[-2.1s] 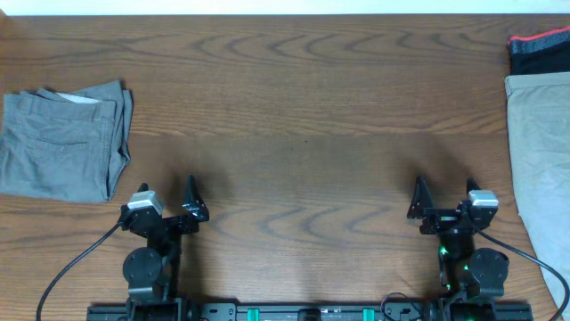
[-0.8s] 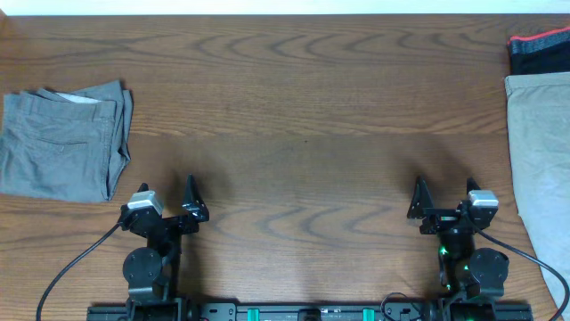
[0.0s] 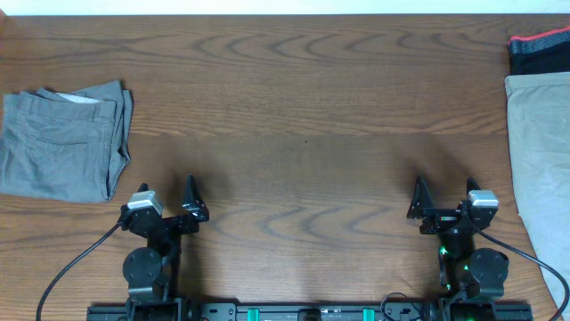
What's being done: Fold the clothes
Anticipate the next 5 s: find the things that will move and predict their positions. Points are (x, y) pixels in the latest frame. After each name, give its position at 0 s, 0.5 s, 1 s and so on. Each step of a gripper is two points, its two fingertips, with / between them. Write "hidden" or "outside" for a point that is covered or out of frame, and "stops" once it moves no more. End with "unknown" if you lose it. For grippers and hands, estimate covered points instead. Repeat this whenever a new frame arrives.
robot's right gripper: (420, 177)/(467, 178) (420, 177)/(467, 178) (424, 171)/(467, 170) (439, 171)/(487, 162) (473, 88)/(532, 100) (501, 72)/(551, 83) (502, 89)/(538, 90) (502, 96)/(538, 96) (501, 91)/(541, 90) (513, 93)/(523, 93) (520, 95)/(520, 95)

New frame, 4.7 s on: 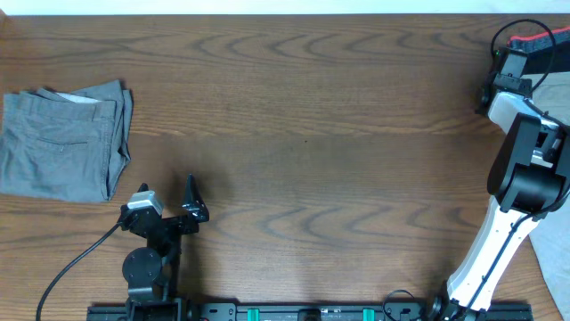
khaki shorts: (547, 178) (547, 178) (540, 173) (529, 166) (524, 162) (527, 162) (523, 160) (502, 153) (458, 149) (392, 153) (337, 157)
black garment with red waistband: (549, 147) (549, 147) (542, 142) (530, 133) (523, 129) stops
white cloth: hidden hidden hidden (521, 110) (511, 105) stops
robot's right gripper: (515, 94)/(524, 94) (521, 94)/(521, 94) (513, 81)/(513, 81) (457, 76)/(457, 76) (471, 78)/(471, 78) (499, 77)/(499, 77) (464, 59)/(464, 59) (405, 61)/(405, 61) (325, 70)/(325, 70) (248, 126)/(248, 126) (216, 159)/(216, 159)

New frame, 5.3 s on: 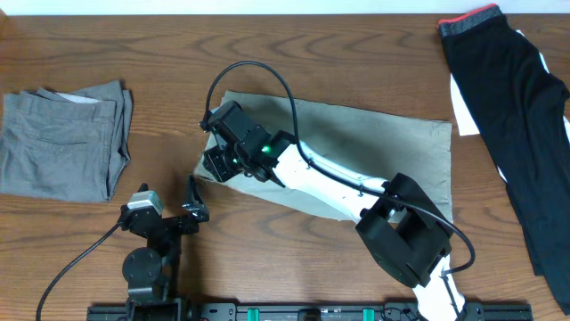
black garment with red waistband: (520, 129) (520, 129) (520, 129) (520, 129) (520, 129) (521, 131) (525, 138) (529, 152) (530, 154) stops
white cloth: (508, 103) (508, 103) (508, 103) (508, 103) (508, 103) (510, 107) (517, 121) (522, 138) (523, 141) stops
robot's right gripper: (206, 165)/(221, 156) (274, 77)/(293, 70) (464, 41)/(464, 41) (520, 79)/(520, 79) (551, 113)/(551, 113) (546, 142)/(546, 142) (562, 171)/(562, 171) (568, 192)/(568, 192) (532, 91)/(548, 97) (510, 107)/(510, 107) (527, 105)/(527, 105)

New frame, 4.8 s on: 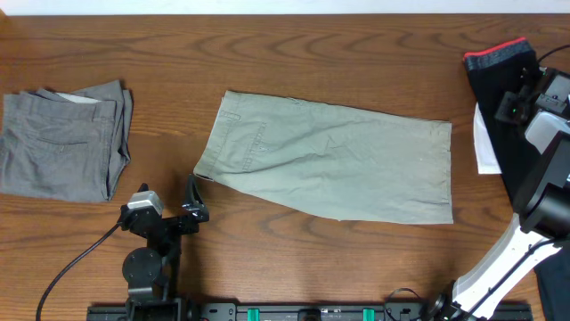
khaki shorts: (331, 158) (331, 158) (331, 158) (331, 158) (331, 158) (331, 158) (331, 158) (332, 156) (337, 152) (354, 152) (354, 152)
black garment with red waistband: (531, 154) (539, 156) (546, 158) stops
white cloth: (524, 140) (530, 142) (535, 144) stops
robot's right gripper: (516, 105)/(516, 105) (547, 112)/(548, 112) (523, 88)/(555, 101) (469, 122)/(507, 142) (440, 139)/(473, 156) (434, 155)/(443, 159) (429, 172)/(429, 172) (430, 162)/(430, 162) (440, 152)/(440, 152) (460, 142)/(460, 142) (442, 133)/(442, 133)

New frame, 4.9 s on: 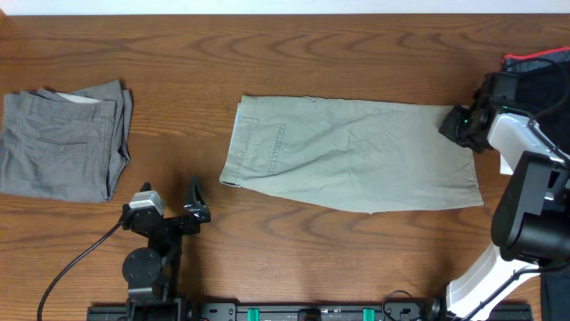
robot's left gripper: (151, 184)/(194, 177) (159, 182)/(201, 178) (187, 165)/(227, 167) (214, 143)/(248, 142) (238, 132)/(239, 132) (242, 145)/(243, 145) (246, 159)/(247, 159) (242, 173)/(242, 173) (242, 184)/(243, 184) (240, 195)/(240, 195) (217, 182)/(255, 175)
robot's right gripper: (450, 131)/(450, 131) (397, 112)/(400, 113) (376, 114)/(393, 120) (375, 119)/(395, 126) (374, 121)/(394, 128) (373, 126)/(393, 132) (373, 129)/(393, 135) (373, 128)/(393, 135) (374, 130)/(393, 137) (374, 130)/(393, 137) (371, 132)/(398, 140)

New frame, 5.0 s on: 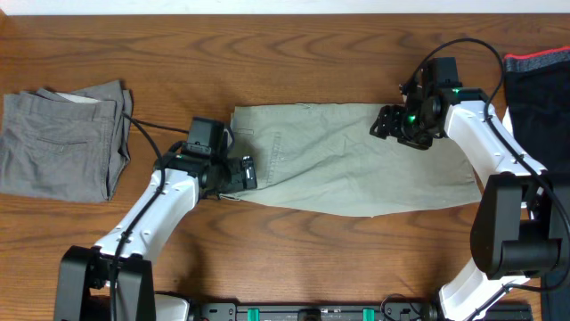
khaki shorts: (350, 158) (350, 158) (350, 158) (350, 158) (355, 159) (333, 156) (304, 152) (274, 148) (304, 153) (323, 156) (337, 159)
robot's left gripper: (217, 182)/(255, 175) (207, 150)/(241, 144) (219, 154)/(250, 148) (231, 153)/(259, 148) (243, 162)/(254, 159) (235, 164)/(236, 164) (195, 147)/(196, 147) (193, 115)/(193, 115) (259, 120)/(260, 120) (291, 124)/(292, 124) (303, 122)/(304, 122)
robot's right gripper: (371, 132)/(398, 140) (397, 111)/(439, 119) (432, 112)/(483, 122) (432, 116)/(483, 126) (432, 117)/(483, 126) (432, 119)/(482, 129) (432, 119)/(482, 129) (420, 116)/(467, 127) (408, 128)/(450, 139) (401, 136)/(441, 147) (402, 135)/(440, 146)

